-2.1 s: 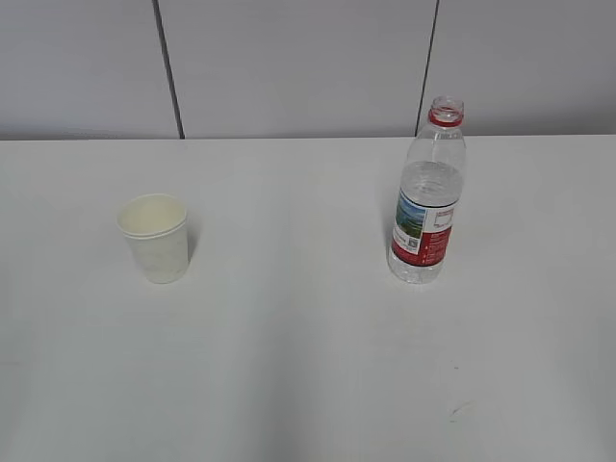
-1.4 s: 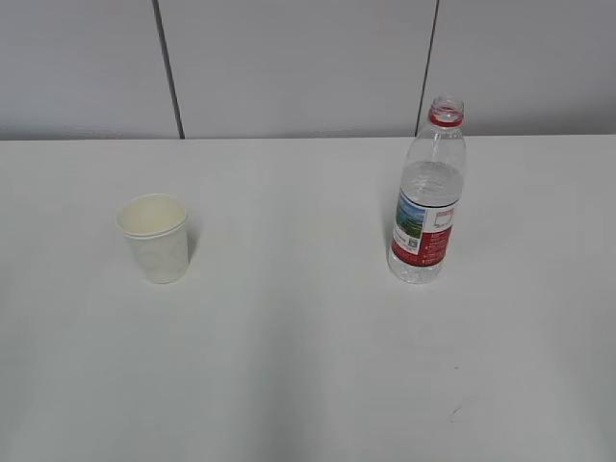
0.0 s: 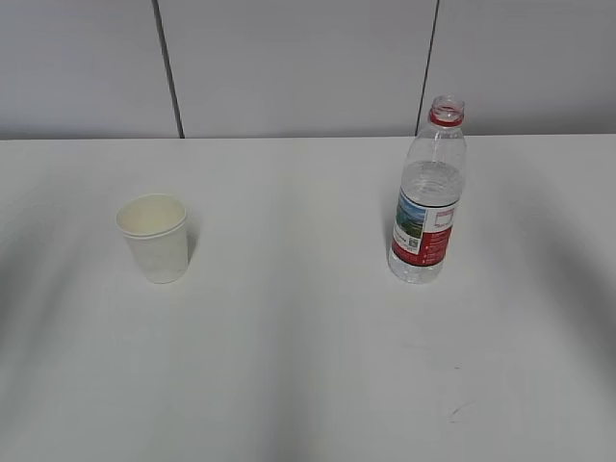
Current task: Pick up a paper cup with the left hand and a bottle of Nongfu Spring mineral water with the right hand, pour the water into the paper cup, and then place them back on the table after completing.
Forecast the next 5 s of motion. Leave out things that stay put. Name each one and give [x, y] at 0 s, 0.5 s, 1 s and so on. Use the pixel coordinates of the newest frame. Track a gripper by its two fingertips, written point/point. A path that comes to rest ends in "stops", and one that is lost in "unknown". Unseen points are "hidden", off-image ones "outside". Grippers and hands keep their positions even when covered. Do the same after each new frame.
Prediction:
robot's left gripper: outside outside/[14, 91] outside/[11, 157] [21, 266]/[61, 272] [66, 310]/[101, 322] [72, 267]/[112, 279] [91, 255]/[139, 267] [127, 248]/[170, 261] [153, 239]/[194, 247] stops
robot's right gripper: outside [584, 53]/outside [570, 45]/outside [550, 106]/[612, 99] [542, 114]/[603, 103] [543, 97]/[604, 87] [544, 92]/[605, 82] [546, 82]/[607, 73] [546, 80]/[608, 70] [536, 112]/[597, 101] [478, 163]/[529, 147]

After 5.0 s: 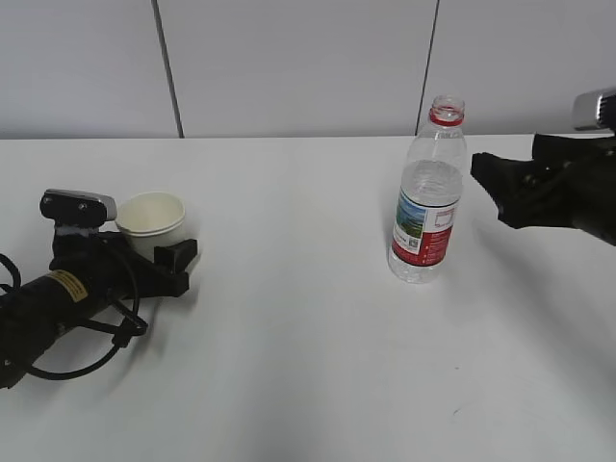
white paper cup: [154, 235] [153, 235] [153, 234] [152, 234] [152, 234] [152, 234] [157, 236] [174, 241] [201, 250] [225, 250] [245, 245]
clear water bottle with red label: [428, 195] [428, 195] [428, 195] [429, 195] [429, 194] [429, 191] [428, 191] [424, 192] [418, 189] [402, 171] [381, 149]
robot's left gripper: [156, 241]/[189, 247] [157, 241]/[189, 247] [155, 240]/[188, 246] [155, 240]/[188, 246] [155, 240]/[188, 246] [155, 240]/[188, 246] [161, 242]/[194, 249] [178, 242]/[207, 252] [213, 255]/[238, 267] [238, 249]/[262, 264] [255, 255]/[278, 271]
robot's right gripper: [478, 163]/[529, 147] [464, 185]/[512, 168] [442, 211]/[491, 191] [420, 220]/[464, 204] [405, 227]/[446, 215] [400, 225]/[434, 215] [403, 223]/[431, 215] [402, 224]/[429, 212] [400, 223]/[426, 206] [381, 207]/[405, 186] [377, 180]/[397, 152]

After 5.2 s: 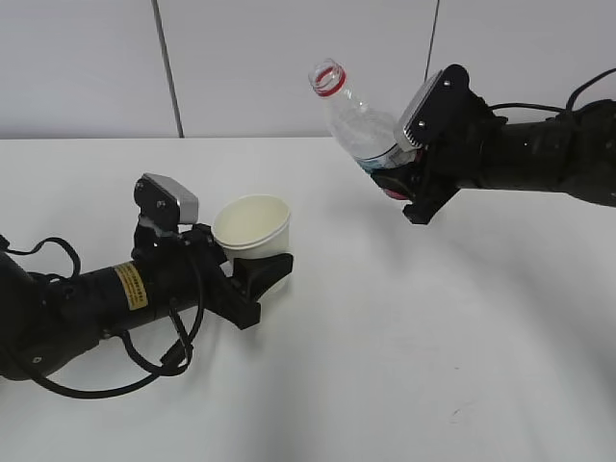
white paper cup: [255, 243] [273, 230] [284, 224] [290, 223] stops
robot's left gripper: [265, 246]/[287, 262] [285, 232]/[305, 249] [290, 223]/[310, 240] [301, 226]/[322, 245] stops
robot's right gripper: [379, 175]/[396, 144] [383, 175]/[396, 141] [386, 171]/[394, 135] [387, 174]/[392, 137] [387, 159]/[389, 120] [389, 152]/[389, 113] [393, 140]/[391, 101] stops

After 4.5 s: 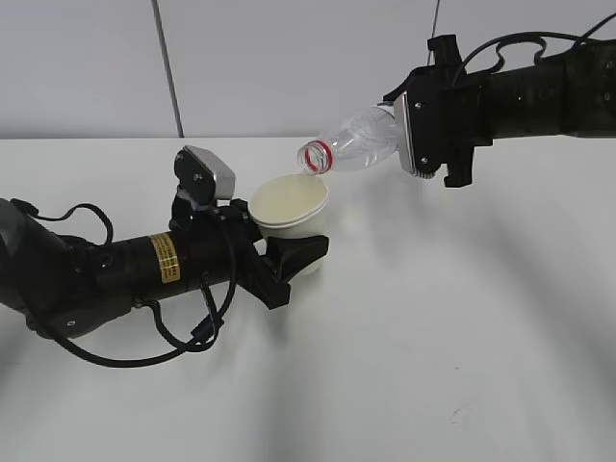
robot's right gripper: [395, 139]/[390, 101] [395, 139]/[390, 101] [395, 139]/[389, 101] [395, 139]/[389, 101] [395, 131]/[388, 92] [395, 130]/[388, 91] stops

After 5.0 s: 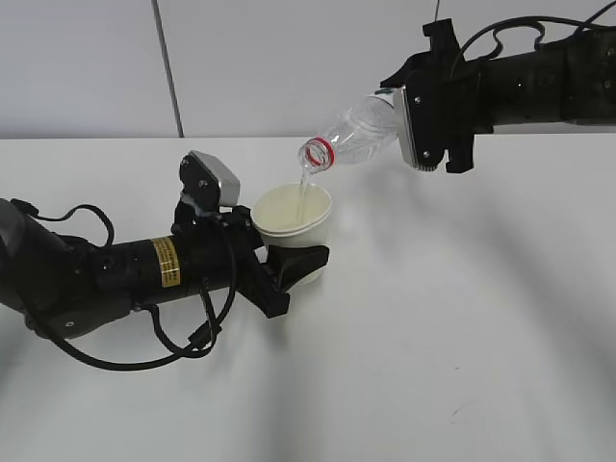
white paper cup: [292, 233] [292, 234] [292, 234] [292, 234] [292, 235] [292, 235] [290, 234] [288, 232] [282, 229] [273, 224] [264, 219]
clear water bottle with red label: [378, 122] [378, 123] [378, 123] [378, 123] [378, 122] [377, 121] [373, 109] [368, 97] [373, 96] [382, 103] [392, 109]
robot's left gripper: [302, 234]/[322, 254] [302, 235]/[322, 254] [302, 235]/[322, 255] [302, 235]/[322, 255] [302, 236]/[322, 255] [302, 236]/[322, 255] [302, 236]/[321, 255] [297, 233]/[317, 251] [294, 231]/[315, 248] [291, 228]/[313, 244] [278, 223]/[299, 238]
robot's right gripper: [395, 125]/[387, 87] [394, 125]/[387, 87] [395, 125]/[387, 87] [395, 125]/[387, 87] [395, 125]/[387, 87] [394, 125]/[387, 87] [393, 125]/[388, 86] [388, 125]/[393, 86] [383, 121]/[400, 90] [381, 127]/[405, 105] [380, 143]/[405, 128]

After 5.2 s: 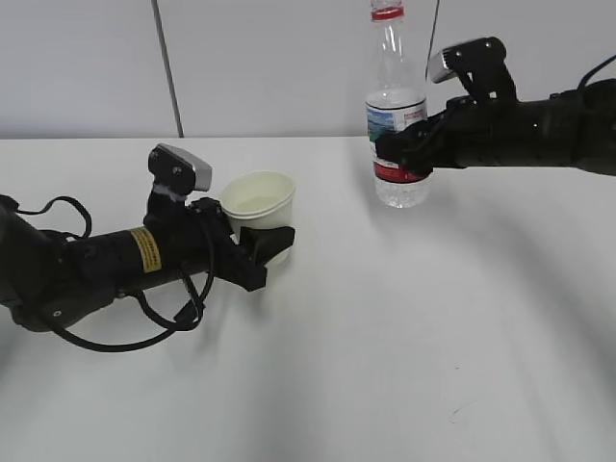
white paper cup: [260, 218] [222, 205] [188, 191] [165, 178] [158, 180] [156, 184] [163, 194] stops
clear water bottle with red label: [396, 112] [393, 137] [394, 146] [389, 153] stops
robot's left gripper: [266, 221]/[287, 235] [230, 209]/[252, 220] [196, 196]/[219, 206] [171, 182]/[196, 190] [160, 178]/[186, 185] [162, 190]/[188, 195] [167, 202]/[193, 207] [168, 202]/[194, 207] [168, 202]/[193, 207] [165, 207]/[197, 214] [160, 208]/[197, 215]
robot's right gripper: [383, 146]/[407, 135] [378, 171]/[399, 162] [377, 177]/[398, 168] [373, 186]/[393, 176] [372, 185]/[393, 176] [372, 184]/[392, 174] stops

